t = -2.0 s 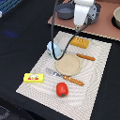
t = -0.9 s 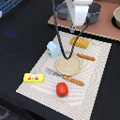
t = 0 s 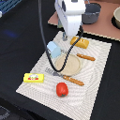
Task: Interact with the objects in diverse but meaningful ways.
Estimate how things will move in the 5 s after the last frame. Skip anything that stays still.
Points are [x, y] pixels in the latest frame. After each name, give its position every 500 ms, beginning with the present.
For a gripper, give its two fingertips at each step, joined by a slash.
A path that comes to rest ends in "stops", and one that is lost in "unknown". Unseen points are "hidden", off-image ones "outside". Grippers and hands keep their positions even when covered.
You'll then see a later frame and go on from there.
light blue milk carton: [54, 49] [54, 49] [54, 49] [54, 49] [54, 49] [54, 49] [54, 49] [58, 35] [56, 35] [54, 35] [54, 35]
gripper: [65, 35]/[60, 24] [61, 39]/[54, 27] [59, 40]/[53, 29] [58, 44]/[52, 32] [57, 47]/[51, 35] [55, 50]/[51, 38] [54, 49]/[51, 42] [61, 35]/[55, 28] [58, 31]/[52, 25] [57, 33]/[50, 28] [61, 19]/[48, 13]

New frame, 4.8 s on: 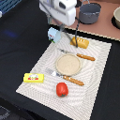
gripper: [60, 28]/[50, 21] [60, 15]/[46, 10] [56, 16]/[41, 11] [54, 21]/[39, 15] [50, 30]/[35, 23] [42, 40]/[33, 28] [33, 52]/[28, 38] [28, 66]/[29, 49] [28, 77]/[33, 60] [26, 84]/[32, 67] [26, 87]/[32, 71]

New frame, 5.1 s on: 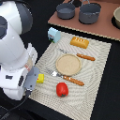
yellow butter box: [34, 78] [37, 78] [41, 78] [44, 77] [62, 62] [75, 51] [78, 44] [76, 39] [69, 34] [66, 32] [66, 33]
gripper: [26, 87]/[32, 71] [25, 88]/[31, 72] [27, 85]/[29, 78] [38, 79]/[40, 72] [55, 65]/[56, 58] [68, 53]/[69, 47] [75, 43]/[75, 38] [74, 40]/[74, 35] [68, 35]/[66, 30] [67, 31]/[64, 27] [67, 31]/[64, 27]

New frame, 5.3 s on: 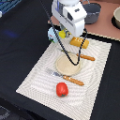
yellow butter box: [66, 33] [64, 34] [65, 40] [65, 40] [65, 40] [65, 40] hidden hidden [65, 40] hidden hidden
gripper: [66, 33]/[62, 29] [65, 35]/[61, 31] [65, 35]/[61, 31] [68, 37]/[59, 29] [65, 36]/[56, 27] [62, 41]/[55, 31] [59, 48]/[55, 36] [61, 45]/[56, 34] [64, 41]/[59, 30] [62, 48]/[61, 36] [63, 60]/[65, 46]

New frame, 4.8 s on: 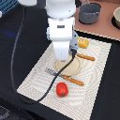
red tomato: [62, 90] [62, 90] [62, 90] [62, 90] [62, 90] [62, 90] [62, 90] hidden [80, 60] [78, 60] [74, 60]
gripper: [63, 56]/[63, 42] [64, 65]/[69, 51] [59, 73]/[70, 59] [50, 76]/[67, 67] [50, 82]/[69, 77] [52, 87]/[71, 86] [55, 90]/[66, 92] [64, 79]/[76, 81] [74, 63]/[86, 62] [72, 61]/[81, 59] [67, 62]/[76, 59]

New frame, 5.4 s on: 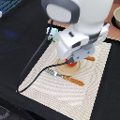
red tomato: [71, 61] [73, 59] [74, 57] stops
gripper: [72, 57]/[87, 50] [85, 42]/[95, 31] [89, 36]/[94, 25] [84, 38]/[88, 28] [81, 44]/[85, 33] [80, 46]/[84, 36] [87, 33]/[88, 30] [88, 24]/[88, 24] [85, 30]/[85, 30] [83, 37]/[86, 29] [80, 41]/[85, 31]

